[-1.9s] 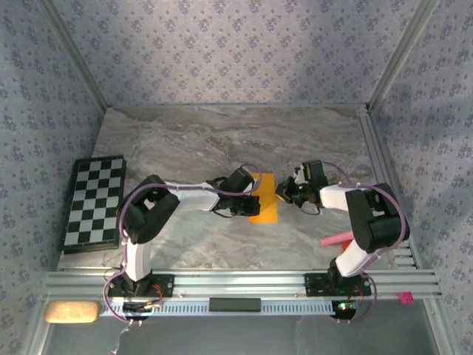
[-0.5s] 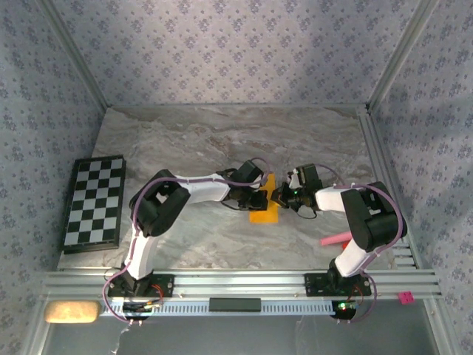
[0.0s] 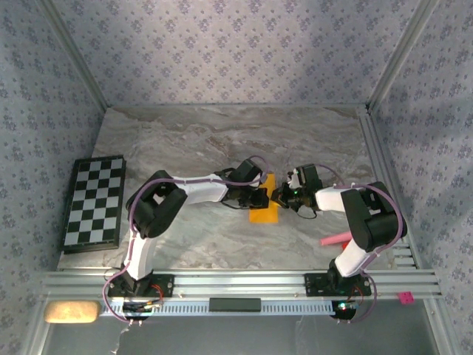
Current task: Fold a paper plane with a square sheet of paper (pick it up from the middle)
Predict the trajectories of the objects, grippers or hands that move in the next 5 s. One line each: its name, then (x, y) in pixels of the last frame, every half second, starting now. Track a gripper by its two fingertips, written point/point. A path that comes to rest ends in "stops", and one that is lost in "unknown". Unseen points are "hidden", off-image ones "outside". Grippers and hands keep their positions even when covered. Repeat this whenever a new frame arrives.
robot's left gripper: (266, 207)/(267, 207) (264, 210)/(265, 209) (256, 215)/(258, 215) (247, 223)/(249, 223) (257, 207)/(258, 206) (255, 213)/(255, 213) (255, 213)/(255, 213) (255, 213)/(255, 213) (253, 211)/(255, 211) (252, 200)/(254, 200) (250, 206)/(252, 206)
robot's right gripper: (271, 199)/(271, 199) (271, 199)/(271, 199) (271, 200)/(271, 200) (271, 200)/(271, 200) (271, 199)/(271, 200) (271, 200)/(271, 200) (262, 207)/(262, 207) (275, 196)/(276, 196) (278, 196)/(279, 196) (273, 212)/(277, 215) (271, 222)/(276, 225)

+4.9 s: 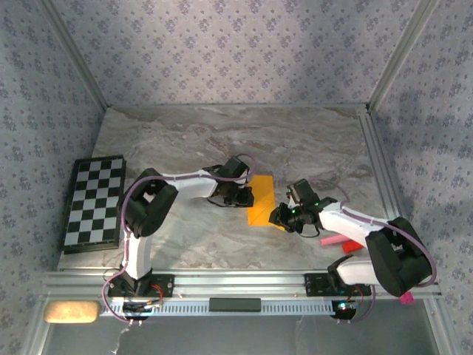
orange folded paper: (262, 200) (262, 200) (261, 199) (261, 199) (262, 199) (262, 199) (275, 194) (296, 192) (291, 196) (264, 203) (254, 203)
robot's left gripper: (249, 205)/(252, 205) (250, 206)/(252, 206) (250, 206)/(252, 206) (250, 206)/(252, 206) (250, 206)/(252, 206) (248, 206)/(253, 206) (229, 188)/(240, 187) (205, 178)/(219, 174) (181, 178)/(196, 171) (163, 185)/(178, 176) (170, 189)/(187, 180)
robot's right gripper: (270, 222)/(276, 225) (270, 220)/(275, 223) (263, 207)/(271, 213) (263, 197)/(271, 203) (265, 198)/(270, 201) (268, 199)/(269, 200) (276, 194)/(277, 194) (296, 189)/(297, 189) (294, 191)/(295, 191) (257, 200)/(259, 199) (242, 197)/(251, 197)

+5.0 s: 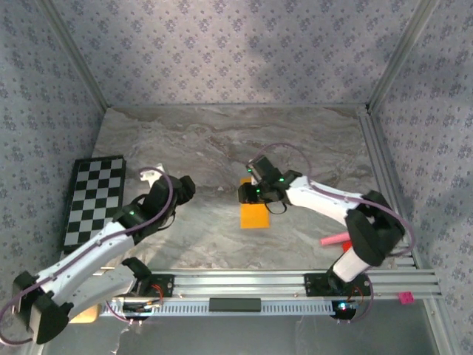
robot's left gripper: (170, 189)/(187, 181) (199, 194)/(215, 187) (216, 199)/(229, 192) (233, 197)/(244, 190) (240, 205)/(249, 200) (241, 208)/(250, 204) stops
robot's right gripper: (242, 196)/(252, 196) (267, 201)/(270, 203) (265, 204)/(266, 204) (267, 208)/(267, 209) stops

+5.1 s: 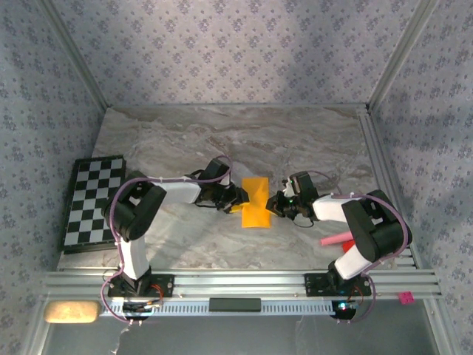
orange folded paper: (256, 202) (256, 202) (256, 202) (254, 203) (253, 203) (252, 203) (252, 203) (251, 203) (249, 204) (246, 207) (246, 210)
robot's left gripper: (242, 208)/(249, 203) (244, 203)/(250, 198) (243, 204)/(244, 204) (241, 204)/(242, 204) (240, 204)/(241, 203) (240, 204)/(241, 203) (240, 204)/(241, 203) (239, 205)/(240, 204) (229, 202)/(237, 197) (237, 186)/(241, 183) (240, 196)/(243, 194)
robot's right gripper: (266, 208)/(267, 208) (266, 208)/(267, 208) (265, 206)/(267, 208) (267, 196)/(278, 201) (246, 223)/(258, 211) (244, 229)/(253, 217) (245, 222)/(249, 216) (247, 220)/(248, 219) (244, 220)/(245, 220) (242, 224)/(242, 224) (243, 227)/(243, 227)

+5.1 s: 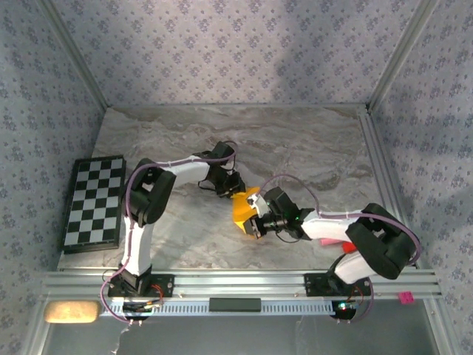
robot's right gripper: (243, 227)/(243, 227) (246, 221)/(246, 221) (249, 218)/(249, 218) (250, 218)/(250, 218) stops

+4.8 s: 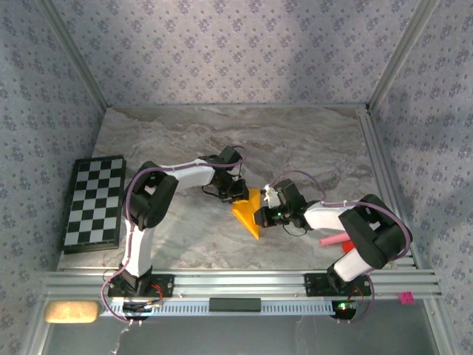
robot's left gripper: (244, 202)/(247, 201) (244, 202)/(247, 201) (243, 202)/(246, 201) (243, 202)/(246, 201) (236, 191)/(243, 190) (236, 199)/(239, 198) (244, 213)/(244, 213) (246, 215)/(246, 215) stops
robot's right gripper: (254, 219)/(254, 219) (252, 220)/(253, 220) (253, 220)/(253, 220) (253, 219)/(253, 219) (253, 218)/(253, 218) (252, 218)/(252, 218) (252, 218)/(252, 218) (252, 218)/(252, 218) (252, 218)/(252, 218) (253, 208)/(260, 208) (245, 226)/(246, 226)

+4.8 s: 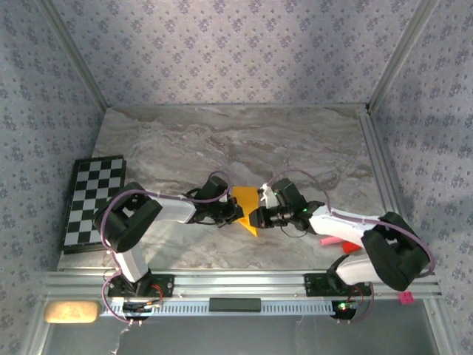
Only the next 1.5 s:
robot's right gripper: (248, 221)/(250, 221) (243, 228)/(244, 228) (245, 230)/(246, 230) (248, 233)/(249, 233)

